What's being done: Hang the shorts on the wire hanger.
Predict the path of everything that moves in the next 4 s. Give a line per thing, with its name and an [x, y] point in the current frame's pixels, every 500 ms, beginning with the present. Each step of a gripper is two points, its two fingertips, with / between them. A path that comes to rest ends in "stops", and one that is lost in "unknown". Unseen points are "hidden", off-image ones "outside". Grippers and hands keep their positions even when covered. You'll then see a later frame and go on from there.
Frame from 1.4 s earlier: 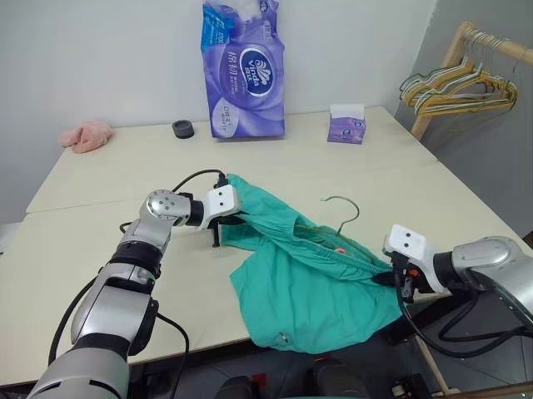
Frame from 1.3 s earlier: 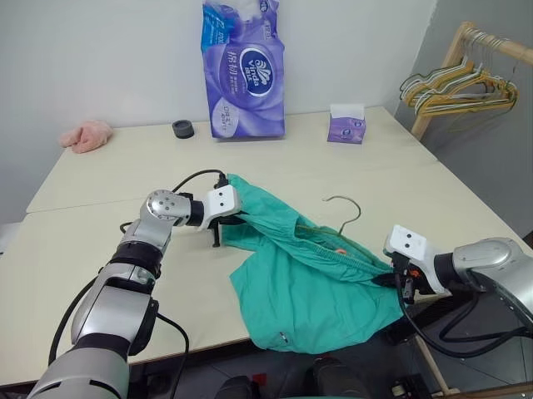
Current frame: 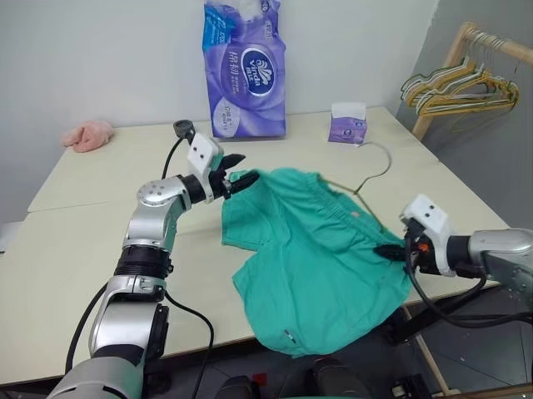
green shorts: [315, 259] [396, 243] [487, 227] [511, 229] [511, 235] [510, 242] [508, 242] [505, 241] [508, 252]
green wire hanger: [347, 201] [401, 198] hidden hidden hidden hidden hidden hidden hidden
left gripper: [246, 156]/[259, 175] [362, 172]/[376, 200] [455, 165]/[470, 201] [482, 153]/[493, 194] [493, 154]/[498, 197] [503, 156]/[503, 200] [506, 154]/[505, 199] [465, 154]/[468, 192] [314, 158]/[332, 175]
right gripper: [373, 251]/[375, 249] [452, 250]/[454, 248] [525, 239]/[526, 236] outside outside outside outside outside [397, 164]/[444, 148]

